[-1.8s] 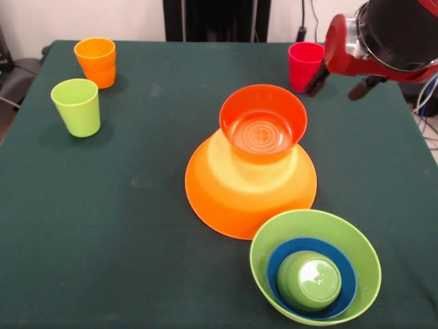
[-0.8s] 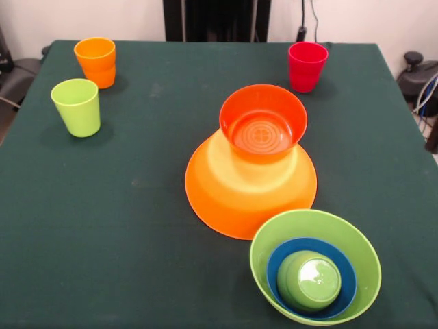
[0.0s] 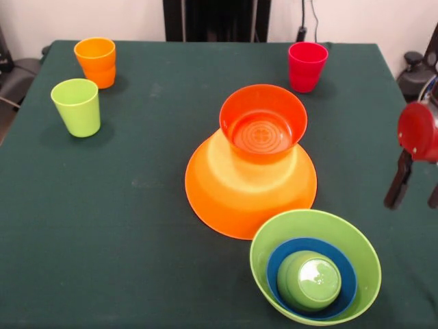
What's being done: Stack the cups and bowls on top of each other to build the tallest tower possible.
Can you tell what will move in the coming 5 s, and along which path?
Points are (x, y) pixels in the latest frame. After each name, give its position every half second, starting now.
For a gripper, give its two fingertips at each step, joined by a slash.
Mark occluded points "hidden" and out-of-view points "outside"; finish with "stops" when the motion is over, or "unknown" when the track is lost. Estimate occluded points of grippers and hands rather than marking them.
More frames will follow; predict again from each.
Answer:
large green bowl: (315, 267) (315, 267) (315, 267) (319, 264) (321, 255) (326, 254) (330, 258) (325, 242) (334, 210) (357, 188) (365, 164)
small blue bowl: (311, 278) (311, 278) (311, 278) (316, 274) (315, 255) (316, 248) (319, 256) (314, 239) (323, 206) (344, 184) (351, 161)
green ridged cup: (309, 280) (309, 280) (309, 280) (315, 275) (315, 248) (319, 239) (323, 253) (318, 236) (326, 204) (349, 180) (356, 156)
gripper: (436, 204)/(403, 204) (424, 236)/(394, 237) (387, 247)/(361, 247) (371, 242)/(347, 243) (367, 233)/(344, 235) (363, 232)/(362, 232) (364, 232)/(363, 232) (363, 222)/(363, 222) (378, 199)/(378, 199) (410, 172)/(410, 172) (430, 150)/(430, 150)

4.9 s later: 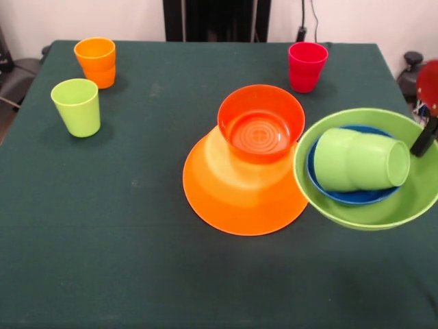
large green bowl: (369, 169) (326, 126) (270, 91) (216, 66) (196, 51) (199, 47) (204, 54) (213, 63) (227, 65) (238, 69) (241, 77)
small blue bowl: (355, 165) (311, 125) (259, 90) (210, 67) (192, 51) (195, 47) (200, 53) (209, 62) (223, 64) (233, 68) (235, 76)
green ridged cup: (361, 160) (318, 116) (263, 79) (210, 54) (192, 41) (194, 37) (200, 44) (208, 52) (222, 55) (233, 59) (236, 67)
gripper: (430, 151)/(430, 151) (406, 115)/(406, 115) (337, 81)/(337, 81) (275, 61)/(275, 61) (255, 47)/(255, 47) (258, 43)/(258, 43) (263, 50)/(263, 50) (273, 58)/(273, 58) (286, 58)/(286, 58) (296, 62)/(296, 62) (298, 74)/(298, 74)

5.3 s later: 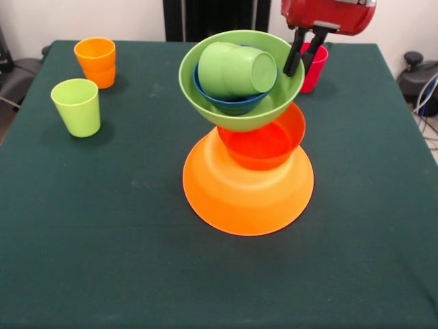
large green bowl: (242, 80) (257, 83) (267, 90) (269, 99) (267, 104) (268, 117) stops
small blue bowl: (235, 80) (248, 83) (258, 90) (259, 98) (257, 105) (257, 126) stops
green ridged cup: (237, 71) (251, 73) (261, 80) (262, 90) (261, 98) (261, 124) stops
small red-orange bowl: (261, 130) (260, 124) (261, 120) (261, 126) (261, 130) (261, 141) stops
gripper: (301, 76)/(301, 76) (317, 75)/(317, 75) (321, 86)/(321, 86) (319, 89)/(319, 89) (322, 91)/(314, 90) (322, 90)/(296, 85) (317, 88)/(290, 83) (317, 87)/(289, 81) (319, 82)/(291, 77) (323, 69)/(295, 63) (331, 41)/(301, 34)

